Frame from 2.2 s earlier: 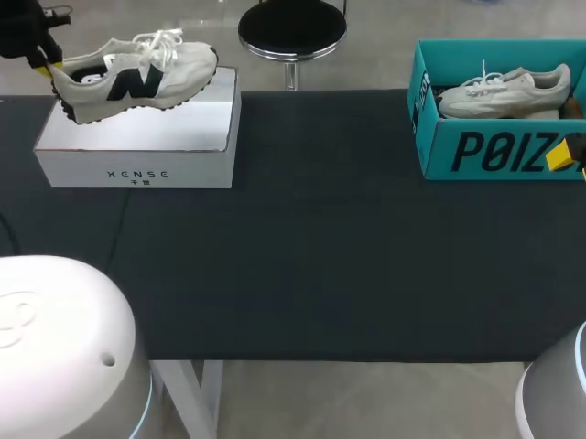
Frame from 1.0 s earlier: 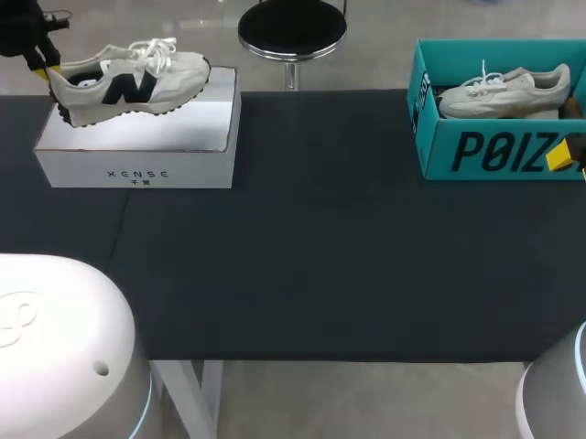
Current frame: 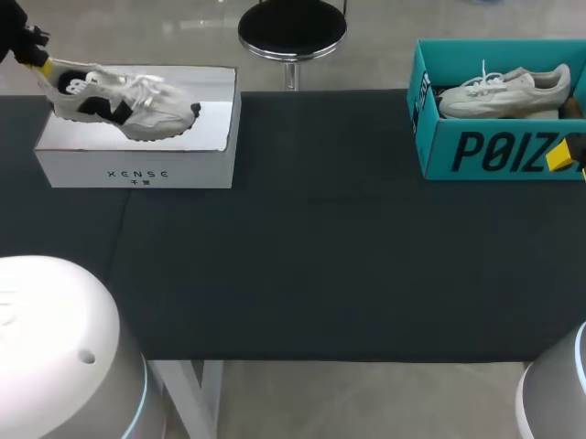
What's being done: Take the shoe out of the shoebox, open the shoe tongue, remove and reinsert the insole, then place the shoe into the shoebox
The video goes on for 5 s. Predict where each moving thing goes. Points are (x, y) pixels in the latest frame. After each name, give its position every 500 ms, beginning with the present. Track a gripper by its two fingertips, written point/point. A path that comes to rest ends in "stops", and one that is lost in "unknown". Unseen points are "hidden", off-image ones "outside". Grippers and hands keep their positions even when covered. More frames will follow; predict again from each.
white sneaker with black patches: (123, 104) (130, 110) (138, 116) (141, 124) (143, 134) (144, 142) stops
robot's left gripper: (45, 71)/(42, 71) (51, 78)/(47, 78) (63, 94)/(60, 94) (72, 104)/(68, 104) (72, 116)/(68, 115) (77, 125)/(74, 125) (77, 126)/(74, 126) (82, 127)/(72, 126) (96, 122)/(59, 120) (105, 89)/(64, 100) (135, 90)/(95, 113)

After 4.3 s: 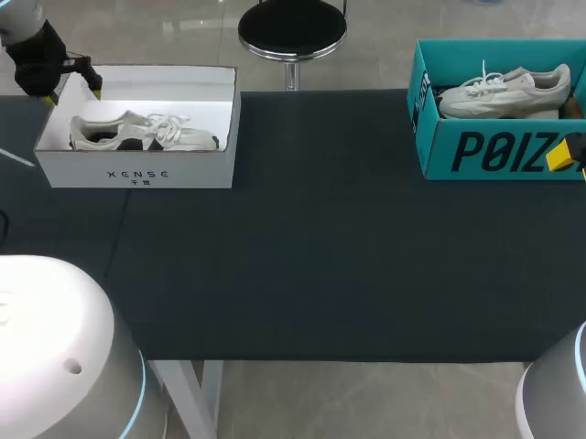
robot's left gripper: (98, 98)/(59, 103) (123, 89)/(82, 109) (140, 90)/(98, 112) stops
robot's right gripper: (549, 166)/(582, 177) (549, 166)/(582, 177) (549, 166)/(582, 177) (549, 166)/(582, 177) (549, 166)/(582, 177) outside outside (584, 75)/outside (583, 68)/outside (567, 60)/outside (560, 65)/outside

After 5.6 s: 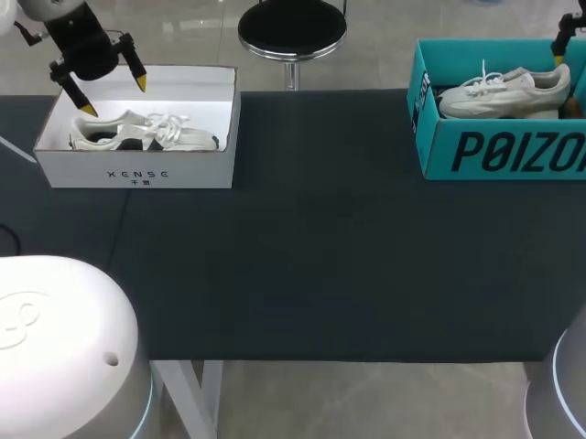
plain white sneaker: (505, 95) (505, 95) (505, 95) (505, 95) (505, 95) (505, 95) (506, 96) (508, 96) (510, 94) (513, 75) (517, 43)
robot's right gripper: (557, 63)/outside (552, 66)/outside (548, 72)/(584, 69) (545, 78)/(582, 75) (546, 75)/(582, 71) (542, 76)/(578, 72) (550, 76)/(581, 72) (562, 77)/(566, 77) (568, 71)/(571, 70) (571, 48)/(575, 48) (580, 14)/(584, 13)

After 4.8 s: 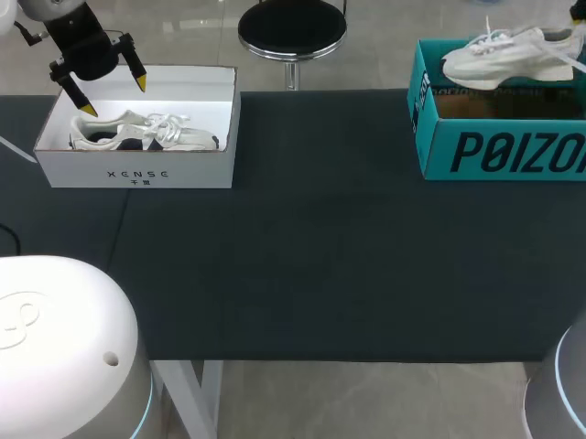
plain white sneaker: (514, 58) (523, 22) (487, 39) (451, 57) (402, 122) (371, 129) (367, 142) (362, 154) (357, 175) (352, 202) (348, 226)
robot's right gripper: (574, 28)/(578, 28) outside outside (528, 26)/(533, 26) (476, 87)/(481, 87) (447, 99)/(452, 99) (450, 98)/(455, 98) (438, 117)/(443, 117) (438, 154)/(443, 155) (423, 183)/(427, 184) (419, 212)/(423, 213)

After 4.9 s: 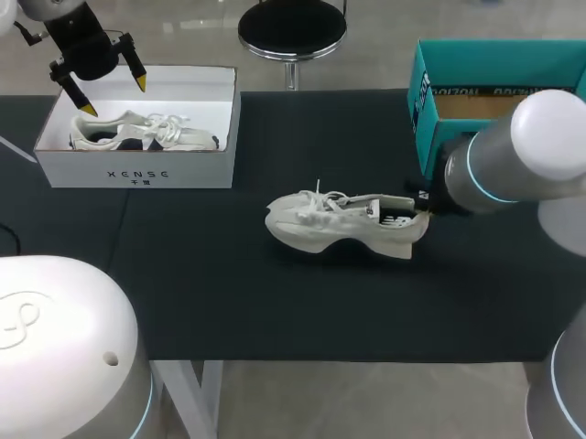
plain white sneaker: (347, 224) (350, 234) (352, 240) stops
robot's right gripper: (419, 208)/(423, 209) (422, 219)/(427, 220) (421, 224)/(425, 225) (422, 225)/(426, 226) (422, 225)/(426, 226) (412, 218)/(428, 221) (411, 189)/(452, 201) (434, 193)/(467, 202) (448, 192)/(464, 203) (490, 195)/(499, 196) (528, 239)/(522, 218)

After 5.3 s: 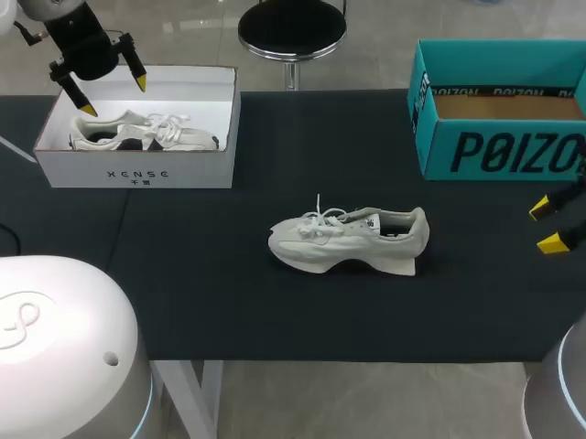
robot's right gripper: (540, 249)/(533, 219) (537, 249)/(531, 220) (495, 247)/(479, 209) (492, 261)/(485, 221) (482, 267)/(485, 232) (478, 262)/(479, 229) (470, 268)/(468, 234) (456, 265)/(453, 230) (435, 265)/(432, 230) (424, 265)/(420, 230) (412, 269)/(408, 233)

